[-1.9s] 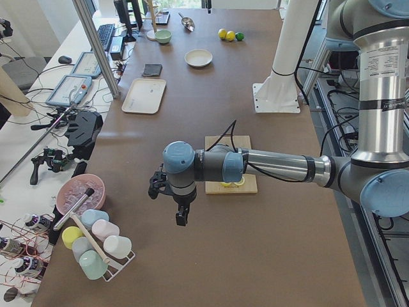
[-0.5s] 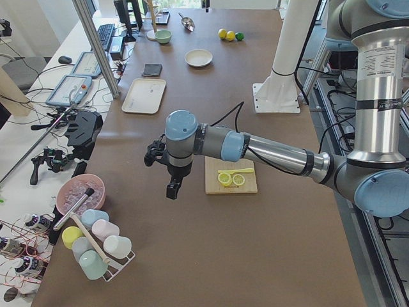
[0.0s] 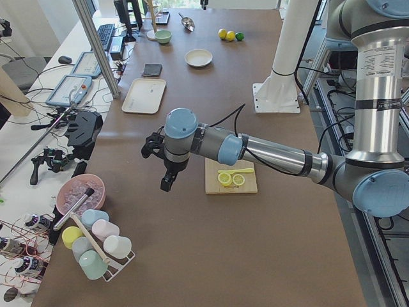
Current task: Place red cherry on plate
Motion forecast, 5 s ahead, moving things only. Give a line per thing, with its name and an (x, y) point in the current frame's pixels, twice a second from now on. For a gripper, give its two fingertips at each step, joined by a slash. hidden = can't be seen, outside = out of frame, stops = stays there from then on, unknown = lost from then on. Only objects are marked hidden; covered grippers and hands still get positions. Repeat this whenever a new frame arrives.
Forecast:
cream round plate: (199, 58) (199, 58) (199, 58) (199, 58) (199, 58) (196, 61) (191, 66) (192, 74) (195, 83) (198, 92) (198, 94)
robot's left gripper: (168, 189)/(179, 169) (167, 175)/(178, 155) (162, 173)/(174, 154) (162, 173)/(174, 154) (162, 172)/(174, 153) (162, 172)/(174, 153) (162, 172)/(174, 153) (162, 170)/(173, 151) (162, 166)/(173, 147) (176, 141)/(182, 124) (208, 134)/(210, 120)
robot's right gripper: (205, 12)/(202, 7) (197, 18)/(196, 13) (192, 33)/(193, 27) (194, 46)/(195, 41) (200, 51)/(201, 49) (201, 53)/(201, 53) (196, 57)/(196, 57) (199, 76)/(199, 76) (201, 80)/(203, 78) (185, 50)/(190, 46) (185, 29)/(188, 25)

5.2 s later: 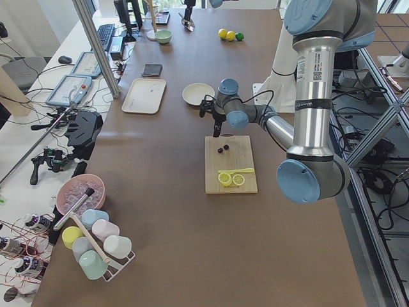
pair of dark red cherries: (223, 148) (223, 148) (224, 148) (220, 137) (215, 124) (208, 100) (204, 98) (204, 100) hidden hidden hidden
robot's left gripper: (214, 137)/(216, 123) (224, 146)/(226, 134) (227, 143)/(228, 140) (225, 134)/(225, 134) (219, 114)/(219, 114) (212, 94)/(212, 94) (207, 91)/(207, 86) (195, 102)/(196, 89) (170, 116)/(177, 106) (157, 160)/(168, 146) (168, 210)/(176, 189)
robot's right gripper: (187, 27)/(189, 23) (188, 25)/(190, 21) (188, 25)/(190, 21) (188, 25)/(190, 21) (189, 26)/(191, 21) (190, 25)/(193, 20) (190, 24)/(193, 20) (196, 25)/(199, 21) (204, 18)/(204, 12) (210, 4)/outside (213, 5)/outside

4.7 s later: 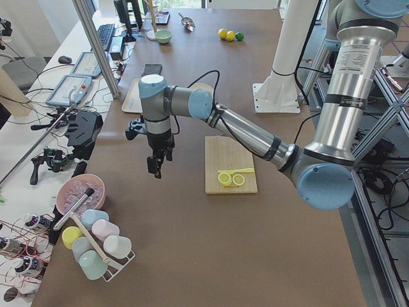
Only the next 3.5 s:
robot's left gripper: (161, 190)/(171, 172) (173, 217)/(180, 195) (180, 219)/(186, 196) (183, 219)/(189, 197) (187, 222)/(192, 199) (189, 221)/(194, 198) stops

